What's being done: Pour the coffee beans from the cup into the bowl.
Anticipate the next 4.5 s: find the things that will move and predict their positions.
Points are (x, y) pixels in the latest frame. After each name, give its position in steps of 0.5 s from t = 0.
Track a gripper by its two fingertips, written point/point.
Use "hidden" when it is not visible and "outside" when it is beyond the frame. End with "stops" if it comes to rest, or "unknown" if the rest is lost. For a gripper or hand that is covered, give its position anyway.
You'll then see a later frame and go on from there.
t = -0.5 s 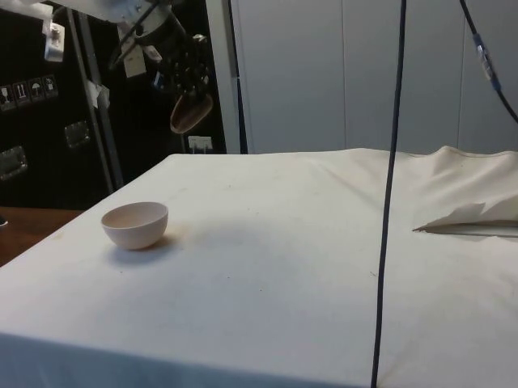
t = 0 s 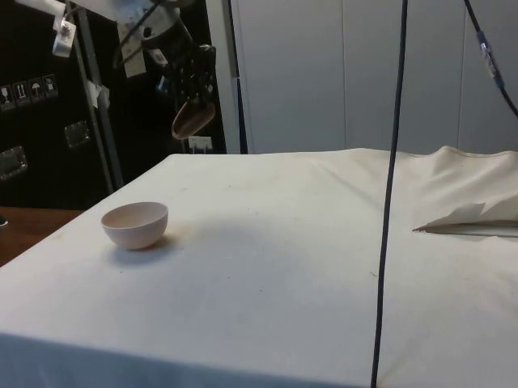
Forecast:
small brown cup: (193, 120) (199, 130) (204, 140) (208, 147) (212, 161) (214, 174) (216, 184) (218, 191) (220, 191) (223, 192)
robot gripper: (197, 112)/(204, 109) (204, 124)/(211, 120) (211, 135)/(217, 132) (217, 143)/(223, 140) (222, 158)/(228, 155) (224, 171)/(231, 168) (225, 181)/(232, 178) (227, 188)/(233, 186) (225, 188)/(237, 183) (214, 188)/(244, 173)

